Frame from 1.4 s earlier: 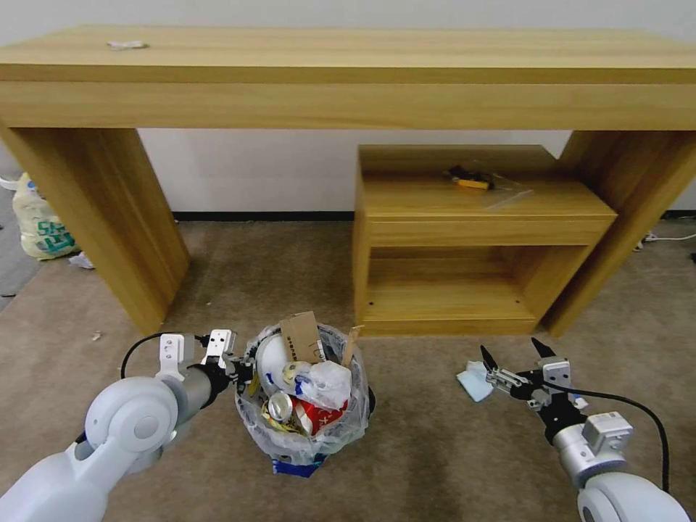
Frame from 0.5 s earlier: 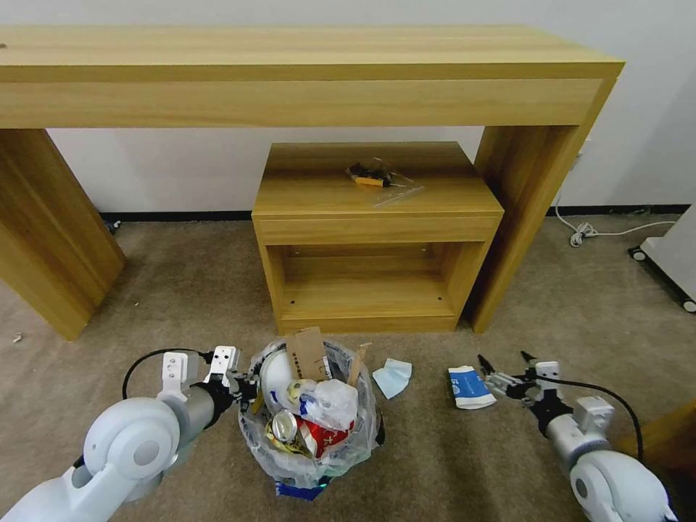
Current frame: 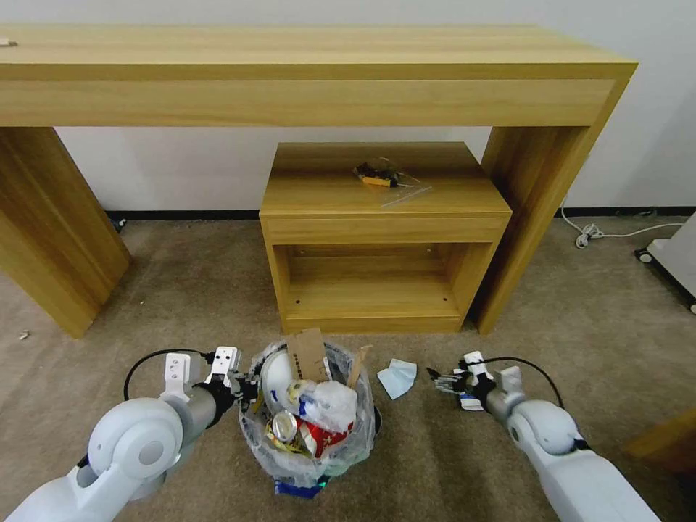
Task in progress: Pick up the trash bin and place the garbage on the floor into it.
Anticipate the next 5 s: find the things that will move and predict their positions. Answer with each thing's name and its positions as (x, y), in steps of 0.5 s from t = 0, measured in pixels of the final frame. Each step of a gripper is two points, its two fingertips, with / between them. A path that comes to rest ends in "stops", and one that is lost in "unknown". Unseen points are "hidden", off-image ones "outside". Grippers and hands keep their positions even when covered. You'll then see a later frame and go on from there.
blue trash bin with plastic liner: (310, 417) (311, 416) (311, 415) (311, 414) (306, 412) (306, 407) (311, 394) (313, 387) (314, 380) stops
light blue face mask: (397, 377) (397, 377) (397, 377) (397, 376) (400, 359) (393, 313) (344, 293) (331, 305) (319, 317) (309, 327) (313, 331)
robot's left gripper: (266, 375)/(267, 375) (268, 373)/(268, 373) (269, 374)/(269, 374) (269, 373)/(269, 373) (264, 370)/(264, 370) (262, 369)/(262, 369) (273, 354)/(273, 354) (282, 337)/(282, 337) stops
robot's right gripper: (460, 359)/(427, 370) (429, 363)/(401, 376) (412, 370)/(396, 377) (405, 370)/(403, 371) (410, 358)/(410, 358) (404, 291)/(403, 291) (354, 292)/(354, 292) (321, 317)/(320, 317) (308, 341)/(308, 341) (314, 337)/(310, 344) (321, 337)/(301, 362)

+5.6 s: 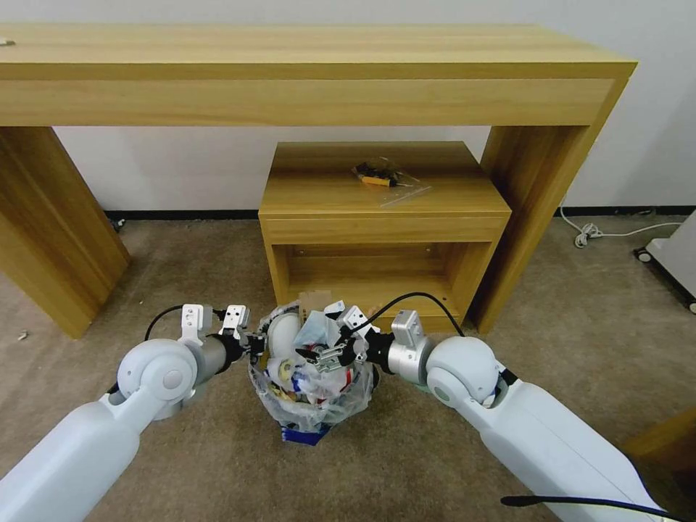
blue trash bin with plastic liner: (312, 373) (307, 375) (302, 377) (303, 380) (308, 385) (311, 387) (310, 387) (310, 386) stops
blue and white packet: (475, 388) (475, 388) (475, 388) (475, 388) (475, 388) (476, 388) (477, 387) (457, 350) (432, 303) (356, 272) (301, 338)
robot's left gripper: (273, 337)/(273, 337) (268, 340)/(268, 340) (260, 342)/(260, 342) (263, 344)/(263, 344) (270, 349)/(270, 349) (272, 350)/(272, 350) (271, 349)/(271, 349) stops
robot's right gripper: (329, 314)/(299, 350) (335, 279)/(299, 314) (440, 276)/(402, 290) (486, 365)/(451, 368) (477, 392)/(442, 393) (485, 390)/(456, 391) (479, 390)/(470, 390) (475, 365)/(474, 365) (431, 307)/(430, 307) (348, 283)/(348, 283) (314, 361)/(314, 361)

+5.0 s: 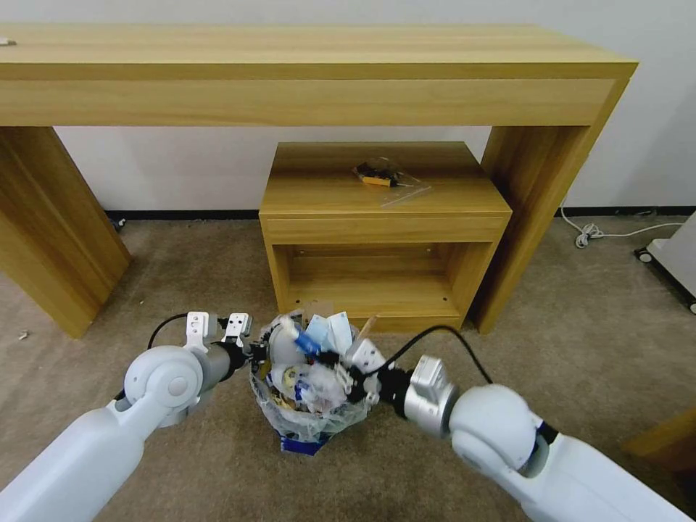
blue trash bin with plastic liner: (312, 382) (315, 384) (312, 381) (303, 378) (294, 376) (275, 374) (264, 372) stops
light blue face mask: (326, 335) (328, 350) (325, 347) (316, 344) (306, 341) (284, 340) (269, 336) stops
blue and white packet: (301, 338) (304, 351) (304, 359) (295, 358) (286, 357) (268, 356) (256, 353) stops
robot's left gripper: (275, 345)/(275, 345) (279, 346)/(279, 346) (274, 345)/(275, 345) (260, 343)/(260, 343) (249, 344)/(250, 344) (228, 350)/(229, 350) (220, 354)/(220, 354) (214, 359)/(220, 357) (203, 357)/(229, 349) (179, 348)/(219, 334) (141, 315)/(191, 312)
robot's right gripper: (314, 361)/(314, 361) (314, 375)/(314, 375) (327, 333)/(304, 355) (413, 269)/(368, 290) (510, 295)/(460, 303) (533, 301)/(477, 306) (532, 303)/(476, 308) (531, 300)/(477, 303) (529, 300)/(475, 303) (526, 299)/(473, 301) (552, 323)/(494, 324)

